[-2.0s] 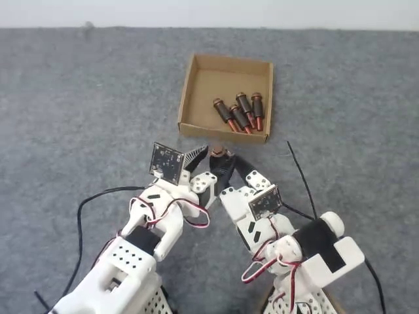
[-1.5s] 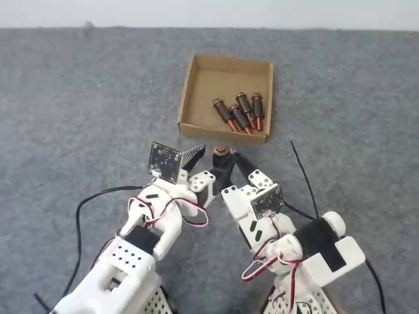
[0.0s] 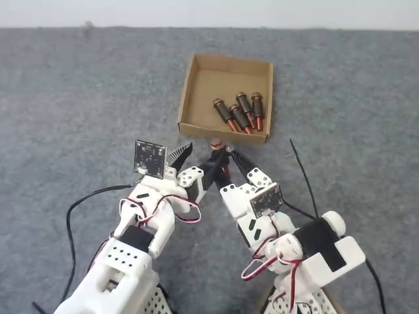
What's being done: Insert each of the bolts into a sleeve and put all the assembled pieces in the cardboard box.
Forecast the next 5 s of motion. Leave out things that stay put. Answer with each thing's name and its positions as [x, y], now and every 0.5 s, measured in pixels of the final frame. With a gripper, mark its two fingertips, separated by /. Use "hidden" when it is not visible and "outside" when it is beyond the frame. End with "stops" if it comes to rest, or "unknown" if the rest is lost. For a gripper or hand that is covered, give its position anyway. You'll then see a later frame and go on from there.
copper bolt with black sleeve: [221, 158] [223, 157] [225, 157] [228, 156] [241, 154] [250, 159] [256, 146] [261, 120] hidden hidden hidden
left gripper: [192, 143]/[226, 147] [203, 145]/[235, 151] [194, 147]/[226, 153] [152, 148]/[168, 150] [128, 169]/[132, 169] [124, 184]/[129, 183] [120, 184]/[125, 184] stops
right gripper: [217, 153]/[229, 149] [219, 151]/[231, 148] [220, 150]/[234, 147] [222, 149]/[238, 146] [233, 148]/[249, 145] [241, 155]/[258, 151] [246, 145]/[263, 141] [253, 123]/[269, 119] [254, 114]/[269, 111] [251, 113]/[265, 110] [252, 111]/[267, 109]

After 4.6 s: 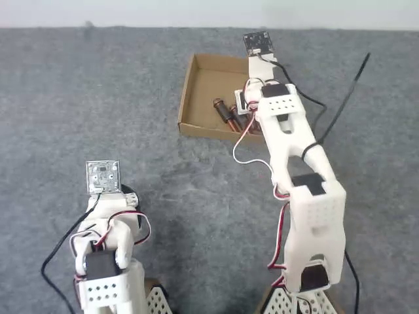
copper bolt with black sleeve: [225, 114] [222, 115] [213, 118] stops
copper bolt with black sleeve: [246, 109] [244, 110] [238, 112] stops
copper bolt with black sleeve: [258, 110] [253, 109] [247, 107] stops
left gripper: [117, 184]/[122, 184] [117, 184]/[122, 184] [117, 184]/[122, 184] [117, 184]/[122, 184] [117, 184]/[122, 184] [117, 184]/[122, 184] [117, 184]/[122, 184] [117, 186]/[122, 186] [119, 190]/[123, 190] [120, 194]/[124, 194] [120, 194]/[124, 194]
right gripper: [250, 113]/[264, 110] [252, 111]/[268, 108] [253, 113]/[269, 110] [269, 144]/[284, 142] [285, 175]/[300, 173] [292, 194]/[304, 193] [287, 198]/[294, 196] [285, 208]/[291, 207] [285, 217]/[291, 215] stops

